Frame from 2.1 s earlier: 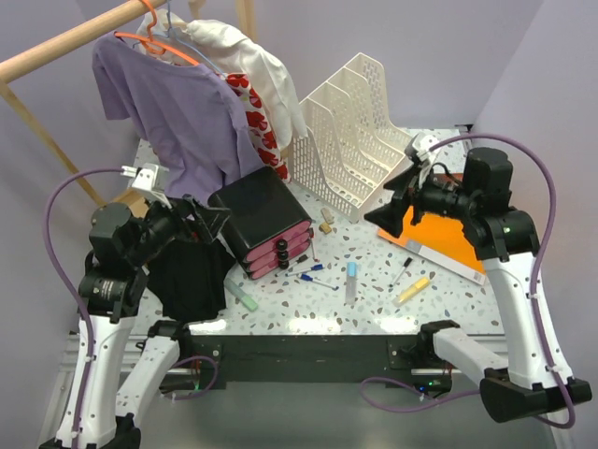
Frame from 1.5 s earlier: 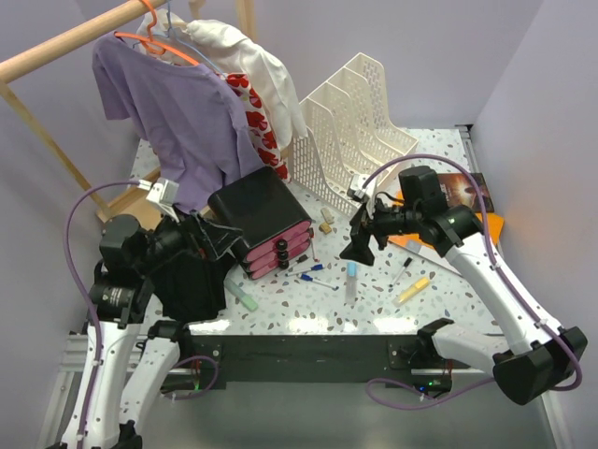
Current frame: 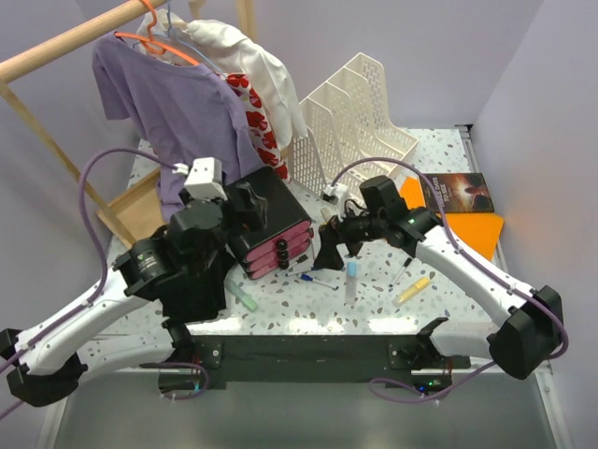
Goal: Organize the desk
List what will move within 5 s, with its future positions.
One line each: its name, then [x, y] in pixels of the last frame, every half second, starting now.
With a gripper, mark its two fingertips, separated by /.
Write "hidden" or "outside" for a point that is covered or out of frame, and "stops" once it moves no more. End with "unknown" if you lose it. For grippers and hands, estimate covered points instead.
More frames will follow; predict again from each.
pink drawer with black knob: [263, 216] [263, 216] [263, 216] [263, 216] [265, 219] [268, 222] [279, 237] [284, 242] stops
robot's left gripper: [230, 203]/[267, 202] [198, 208]/[237, 211] [177, 210]/[218, 208] [175, 210]/[216, 209] [174, 211]/[215, 209] [174, 211]/[215, 210] [178, 211]/[218, 210] [180, 211]/[220, 211] [188, 212]/[227, 213] [218, 257]/[246, 250] [226, 298]/[250, 283]
robot's right gripper: [314, 264]/[329, 243] [287, 259]/[309, 246] [286, 265]/[309, 247] [276, 254]/[300, 243] [275, 247]/[288, 242] [279, 247]/[289, 244] [301, 269]/[310, 265] [300, 283]/[325, 266] [331, 301]/[338, 264] [376, 274]/[390, 241] [369, 252]/[387, 228]

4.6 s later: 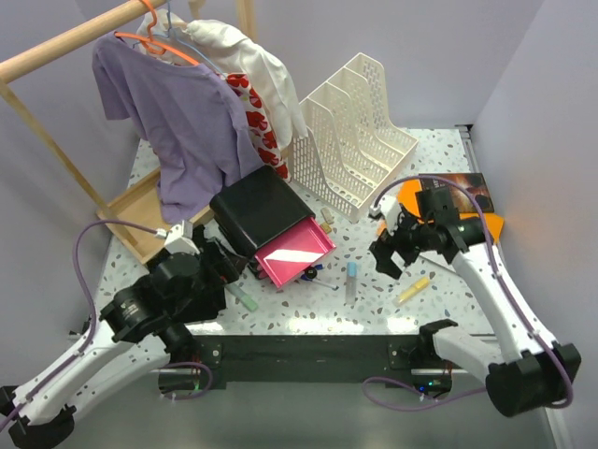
green highlighter: [241, 295] [241, 295] [237, 297] [234, 299] [230, 280] [230, 255] [269, 239] [298, 242] [303, 257] [306, 265] [309, 268]
robot's left gripper: [221, 271]/[247, 260] [226, 302]/[248, 287] [229, 306]/[247, 291] [231, 305]/[238, 299] [231, 293]/[238, 289] [227, 255]/[235, 256] [284, 233]/[291, 237] [293, 237]/[302, 244] [273, 216]/[296, 236] [224, 221]/[256, 240] [213, 216]/[247, 233]
robot's right gripper: [377, 269]/[393, 241] [367, 249]/[386, 226] [365, 247]/[383, 224] [365, 247]/[384, 224] [366, 246]/[385, 223] [366, 247]/[384, 223] [365, 252]/[381, 226] [366, 252]/[382, 226] [368, 267]/[378, 239] [405, 297]/[396, 267] [415, 301]/[406, 275]

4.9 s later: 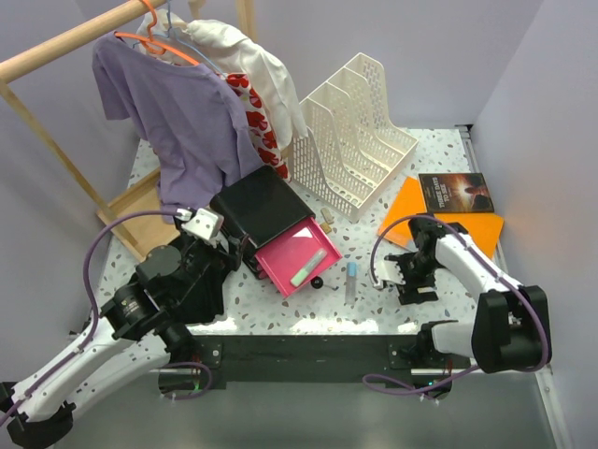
robot's left gripper: [214, 217]/[247, 233] [213, 216]/[246, 233] [213, 216]/[247, 232] [214, 216]/[247, 232] [207, 214]/[241, 229] [198, 213]/[234, 225] [200, 214]/[236, 226] stops
robot's right gripper: [417, 302]/[406, 276] [410, 289]/[407, 282] [405, 298]/[402, 291] [361, 267]/[358, 258] [304, 256]/[301, 248] [298, 256]/[292, 235] [344, 243]/[357, 210] [350, 251]/[378, 242] [338, 270]/[366, 263] [349, 270]/[367, 265] [362, 263]/[369, 262]

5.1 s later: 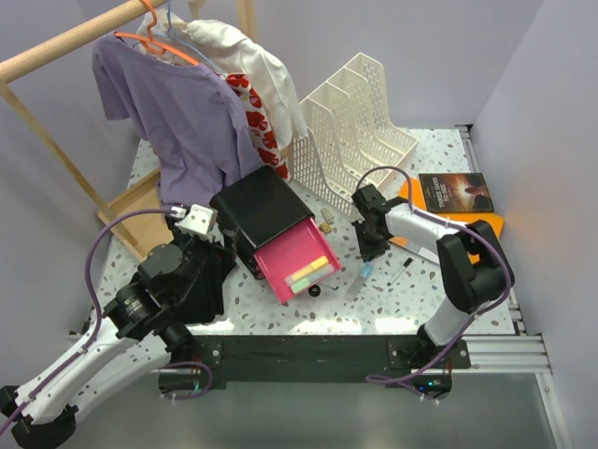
blue highlighter: [359, 282] [359, 282] [359, 282] hidden hidden hidden hidden hidden [304, 260] stops
robot's left gripper: [203, 214]/[238, 227] [203, 214]/[238, 227] [203, 214]/[239, 227] [204, 214]/[239, 227] [204, 214]/[239, 227] [204, 214]/[239, 227] [205, 214]/[240, 228] [203, 214]/[239, 227] [204, 214]/[239, 228] [221, 222]/[254, 229] [234, 229]/[263, 224]
robot's right gripper: [365, 259]/[369, 258] [350, 257]/[361, 242] [376, 290]/[359, 266] [363, 283]/[354, 271] [362, 282]/[357, 275] [363, 279]/[358, 272] [376, 244]/[374, 236] [316, 250]/[312, 241] [299, 256]/[293, 234] [319, 288]/[319, 287] [333, 306]/[332, 305]

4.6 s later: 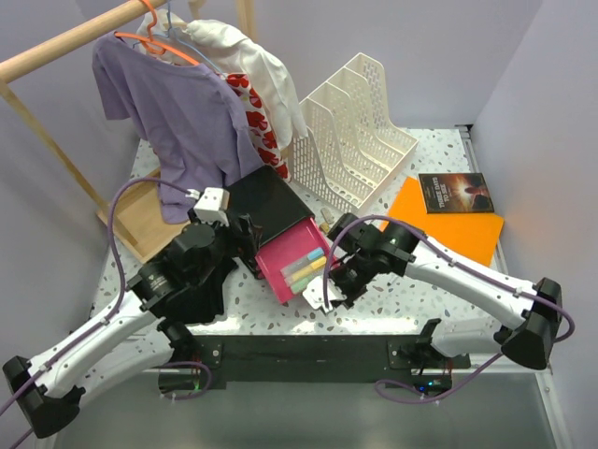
black desktop drawer cabinet: [262, 219] [262, 219] [262, 214] [264, 212] [266, 210] [267, 210] [267, 210] [267, 210] [268, 208] stops
pink drawer with black knob: [292, 255] [291, 255] [287, 249] [272, 219] [269, 208] [268, 205] [268, 205] [268, 205] [269, 203] stops
pink drawer with black knob: hidden hidden hidden [266, 218] [268, 216] [269, 215] [269, 215] [269, 215] [270, 213] [271, 210] [281, 226]
robot's left gripper: [228, 223]/[260, 227] [233, 232]/[261, 224] [231, 232]/[257, 220] [232, 229]/[255, 218] [238, 229]/[260, 219] [233, 231]/[260, 221] [227, 228]/[259, 223] [231, 225]/[262, 232] [244, 228]/[272, 239] [249, 227]/[265, 232] [241, 232]/[257, 236]
robot's right gripper: [329, 303]/[329, 302] [327, 302]/[327, 301] [318, 274]/[318, 273] [294, 245]/[294, 245] [283, 228]/[285, 222] [294, 253]/[296, 227] [300, 254]/[316, 238] [286, 248]/[303, 239] [284, 240]/[299, 236] [290, 236]/[297, 234] [297, 263]/[303, 260]

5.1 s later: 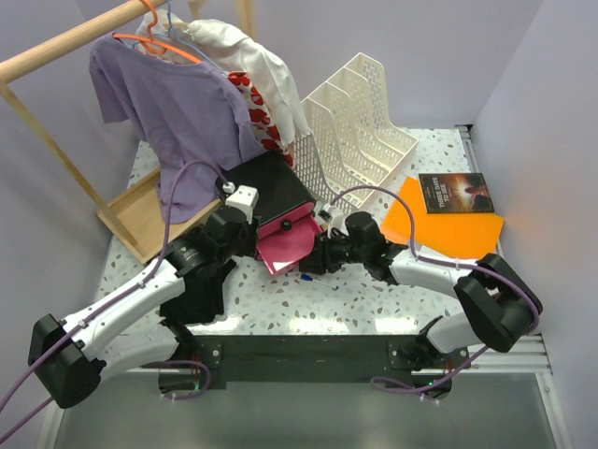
small tan eraser: [325, 228] hidden hidden [325, 228] [325, 228] hidden hidden hidden hidden [306, 244] [292, 263]
small beige eraser: hidden hidden [327, 215] [327, 215] [327, 215] hidden hidden hidden hidden hidden [276, 260]
robot's left gripper: [241, 233]/[256, 237] [231, 226]/[260, 233] [223, 223]/[257, 234] [218, 229]/[251, 243] [211, 226]/[245, 239] stops
robot's right gripper: [300, 269]/[305, 266] [304, 283]/[312, 268] [328, 297]/[325, 273] [352, 262]/[358, 241] [338, 233]/[346, 226] [325, 233]/[333, 226] [324, 232]/[334, 224] [329, 229]/[332, 226] [343, 228]/[347, 224] [320, 248]/[320, 243] [292, 255]/[293, 237]

